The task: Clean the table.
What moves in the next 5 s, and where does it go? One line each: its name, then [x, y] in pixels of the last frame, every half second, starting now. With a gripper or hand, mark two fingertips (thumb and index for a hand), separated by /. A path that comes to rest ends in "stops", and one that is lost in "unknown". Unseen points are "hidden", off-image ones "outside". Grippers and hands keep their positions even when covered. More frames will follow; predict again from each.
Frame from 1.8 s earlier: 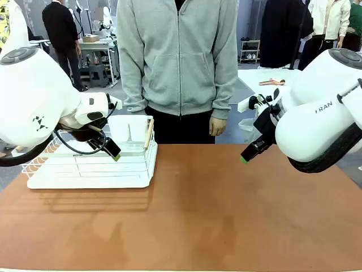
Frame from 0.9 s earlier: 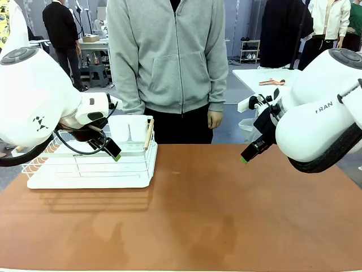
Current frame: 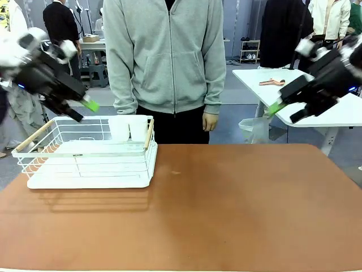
pink lint roller: [272, 82] [272, 82] [272, 82] [272, 82] [272, 82] [272, 82] [272, 82] [277, 75] [271, 73] [220, 69] [181, 72]
hand on the left: [132, 127]/[128, 133] [135, 128]/[132, 133] [138, 128]/[135, 133] [138, 128]/[135, 133] [139, 129]/[135, 135] [159, 129]/[156, 134] [193, 126]/[190, 132] [211, 123]/[208, 130] [220, 109]/[216, 115] [202, 78]/[202, 85] [178, 71]/[179, 78]
hand on the right: [204, 128]/[206, 131] [205, 129]/[208, 132] [207, 129]/[210, 133] [206, 129]/[209, 133] [208, 124]/[210, 127] [224, 108]/[228, 110] [248, 89]/[255, 90] [266, 74]/[267, 78] [268, 64]/[269, 70] [219, 52]/[219, 58] [180, 52]/[176, 60]
robot's left gripper: [91, 108]/[79, 118] [15, 83]/[15, 109] outside outside stops
robot's right gripper: [296, 119]/[278, 108] [354, 108]/[352, 76] outside outside stops

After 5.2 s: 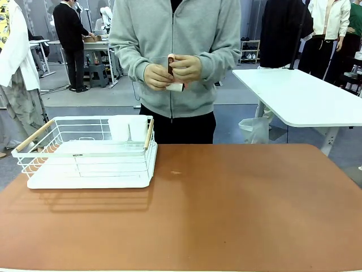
pink lint roller: [174, 76] [132, 78] [69, 87] [67, 87] [65, 90] [57, 87] [47, 87] [43, 86] [48, 88] [52, 89] [54, 90]
hand on the left: [173, 77]/[171, 82] [129, 74]/[117, 80] [70, 80]/[57, 81] [67, 79]/[55, 80] [64, 83]/[52, 84] [56, 80]/[44, 83] [45, 80]/[32, 83] [42, 80]/[30, 82] [47, 81]/[34, 84] [51, 82]/[38, 85] [52, 83]/[39, 86]
hand on the right: [174, 57]/[170, 65] [227, 139]/[228, 144] [230, 141]/[233, 145] [234, 141]/[237, 144] [230, 140]/[233, 144] [218, 140]/[221, 144] [212, 141]/[216, 144] stops
robot's left gripper: outside outside outside outside outside outside outside outside outside [16, 60]/outside [31, 67]/[7, 95]

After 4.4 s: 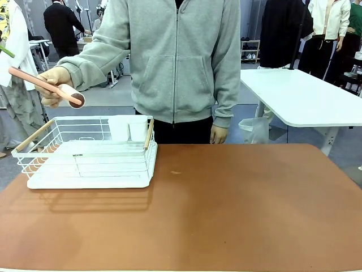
hand on the left: [51, 82]/[37, 85] [52, 83]/[38, 86] [53, 84]/[40, 86] [54, 84]/[40, 87] [54, 84]/[40, 87] [54, 86]/[40, 89] [53, 88]/[39, 93] [49, 91]/[35, 103] [92, 97]/[88, 109] [125, 116]/[123, 123] [138, 127]/[135, 134]
robot's left gripper: [13, 57]/outside [28, 66]/[4, 93] [40, 72]/[17, 98] [42, 70]/[22, 97] [44, 77]/[31, 96] [43, 82]/[35, 93] [43, 83]/[38, 90] stops

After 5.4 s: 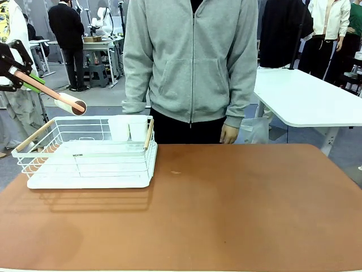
pink lint roller: [55, 95] [55, 95] [55, 95] [55, 95] [55, 95] [55, 95] [55, 95] [55, 95] [56, 98] [58, 107] [60, 115]
white wire dish rack: [88, 153] [88, 153] [88, 152] [87, 151] [95, 138] [136, 117] [190, 98] [208, 90] [202, 87] [192, 84] [182, 81]
hand on the left: [139, 126]/[135, 133] [78, 126]/[71, 136] [62, 128]/[51, 139] [50, 130]/[39, 142] [64, 124]/[57, 137] [101, 105]/[94, 118] [140, 83]/[138, 104] [152, 73]/[153, 99] [148, 69]/[149, 94] [140, 67]/[140, 90] [132, 64]/[132, 85]
hand on the right: [221, 140]/[225, 144] [175, 134]/[178, 144] [162, 138]/[165, 154] [150, 141]/[154, 162] [153, 133]/[160, 152] [188, 113]/[195, 130] [232, 83]/[236, 103] [244, 68]/[246, 92] [239, 65]/[240, 88] [230, 63]/[230, 85] [221, 60]/[220, 81]
robot's left gripper: [43, 84]/[38, 90] [43, 84]/[38, 90] [43, 84]/[38, 90] [43, 84]/[38, 90] [43, 84]/[38, 90] [43, 84]/[38, 90] [43, 84]/[38, 90] [43, 84]/[38, 90] [44, 87]/[40, 93] [41, 96]/[36, 100] [48, 108]/[44, 110]

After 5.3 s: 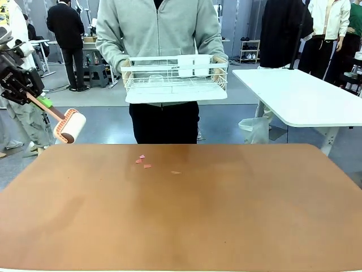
pink lint roller: [62, 120] [64, 122] [75, 131] [90, 141] [96, 143] [99, 144] [108, 151] [114, 152] [121, 153] [130, 153] [141, 155]
white wire dish rack: [175, 79] [182, 78] [189, 79] [189, 80] [187, 79] [185, 79] stops
hand on the left: [127, 62]/[127, 82] [134, 62]/[134, 81] [142, 62]/[141, 82] [143, 62]/[143, 82] [143, 62]/[141, 82] [140, 62]/[139, 82] stops
hand on the right: [215, 59]/[214, 79] [221, 59]/[220, 79] [227, 60]/[226, 80] [227, 61]/[227, 81] [226, 62]/[226, 80] [224, 62]/[223, 81] stops
robot's left gripper: [50, 107]/[46, 109] [50, 108]/[46, 111] [66, 120]/[62, 122] [84, 131]/[80, 133] [87, 132]/[83, 135] [91, 134]/[87, 136] [99, 140]/[95, 143] [104, 143]/[101, 145] [110, 144]/[108, 145] [121, 145]/[119, 146] [130, 147]/[130, 147]

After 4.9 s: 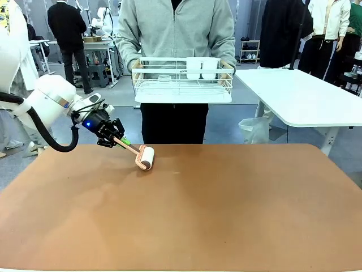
pink lint roller: [139, 155] [150, 156] [158, 152] [159, 139] [160, 126] [131, 113] [84, 129] [61, 128] [57, 128] stops
white wire dish rack: [183, 80] [183, 80] [182, 79] [182, 80] [181, 80] [178, 79] [174, 79] [171, 77] [168, 78] [164, 81] [163, 91]
red paper scrap: hidden hidden [168, 155] [172, 142] [177, 130] [150, 117] [100, 142] [75, 144] [71, 144] stops
hand on the left: [138, 63]/[137, 83] [137, 63]/[137, 83] [137, 63]/[137, 83] [136, 63]/[136, 83] [136, 63]/[135, 83] [133, 63]/[132, 82] [129, 63]/[128, 81] [126, 66]/[126, 81] [122, 66]/[122, 83] [118, 65]/[117, 86] [117, 71]/[115, 92]
hand on the right: [222, 63]/[221, 82] [221, 63]/[221, 82] [221, 62]/[220, 82] [220, 63]/[220, 82] [220, 63]/[219, 82] [217, 63]/[216, 81] [214, 62]/[213, 80] [212, 67]/[210, 79] [210, 67]/[208, 81] [206, 63]/[205, 83] [208, 69]/[208, 90]
robot's left gripper: [128, 146]/[127, 147] [140, 148]/[139, 149] [152, 148]/[149, 151] [159, 144]/[157, 148] [146, 116]/[144, 120] [118, 103]/[116, 109] [74, 113]/[70, 117] [45, 112]/[40, 115] stops

